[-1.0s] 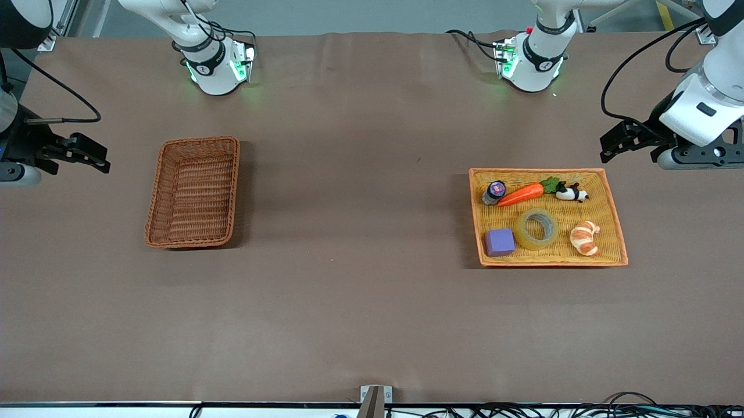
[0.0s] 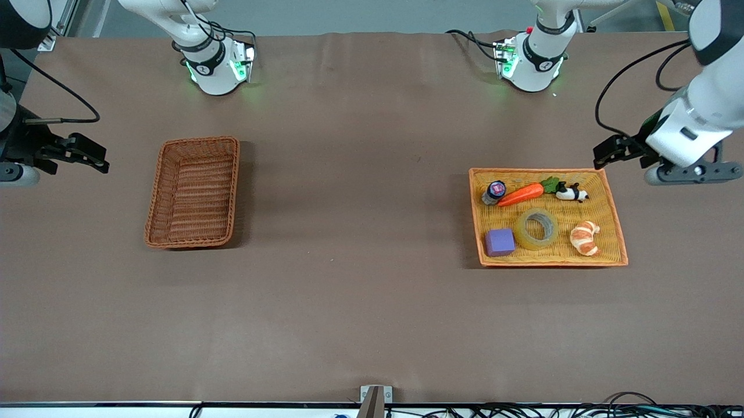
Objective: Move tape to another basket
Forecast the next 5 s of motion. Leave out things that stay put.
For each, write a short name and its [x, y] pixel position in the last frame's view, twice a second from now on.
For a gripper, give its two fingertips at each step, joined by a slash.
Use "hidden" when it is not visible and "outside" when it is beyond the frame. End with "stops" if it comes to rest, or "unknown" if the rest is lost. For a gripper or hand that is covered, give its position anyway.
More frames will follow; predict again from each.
yellow tape roll: [536, 229] [536, 229] [536, 229] [536, 229] [536, 229] [537, 230] [548, 231] [530, 217] [447, 206] [383, 209] [343, 206]
robot's left gripper: [597, 166]/[640, 164] [574, 197]/[611, 195] [555, 211]/[588, 208] [543, 223]/[573, 221] [537, 227]/[564, 225] [545, 230]/[555, 230] [561, 231]/[568, 230] [546, 218]/[554, 218] [458, 206]/[465, 206] [391, 209]/[398, 208] [350, 205]/[357, 205]
robot's right gripper: [57, 169]/[105, 169] [57, 169]/[105, 169] [57, 169]/[105, 169] [58, 170]/[106, 169] [58, 170]/[106, 169] [57, 169]/[105, 169] [57, 169]/[104, 169] [56, 169]/[104, 169] [56, 169]/[103, 169] [56, 174]/[103, 174] [86, 197]/[130, 196]

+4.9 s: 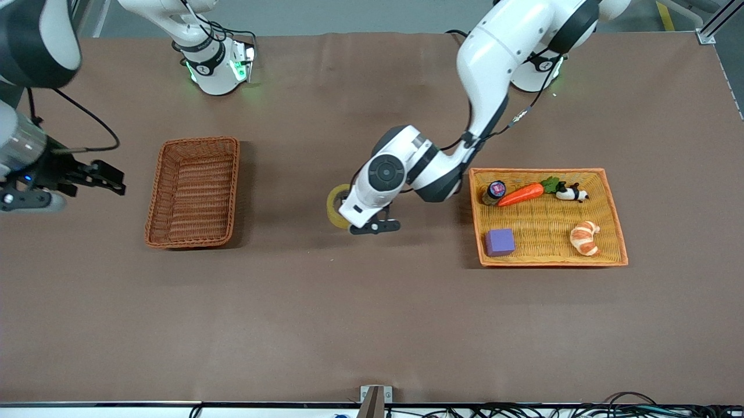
yellow tape roll: [346, 207] [330, 204] [330, 204] [330, 204] [319, 204] [293, 203] [266, 202] [191, 194] [196, 192] stops
robot's left gripper: [357, 206]/[364, 205] [336, 203]/[348, 203] [368, 194]/[404, 191] [447, 198]/[488, 194] [537, 198]/[581, 196] [587, 172]/[634, 171] [591, 158]/[637, 157] [580, 165]/[624, 165] [586, 167]/[630, 165] [586, 167]/[631, 165] [592, 168]/[636, 166]
robot's right gripper: [76, 192]/[121, 191] [145, 213]/[185, 208] [231, 206]/[266, 202] [294, 203]/[324, 201] [304, 202]/[330, 198] [308, 202]/[315, 202] [241, 199]/[249, 200] [166, 195]/[174, 195] [166, 191]/[173, 190] [168, 201]/[187, 199] [97, 213]/[139, 211]

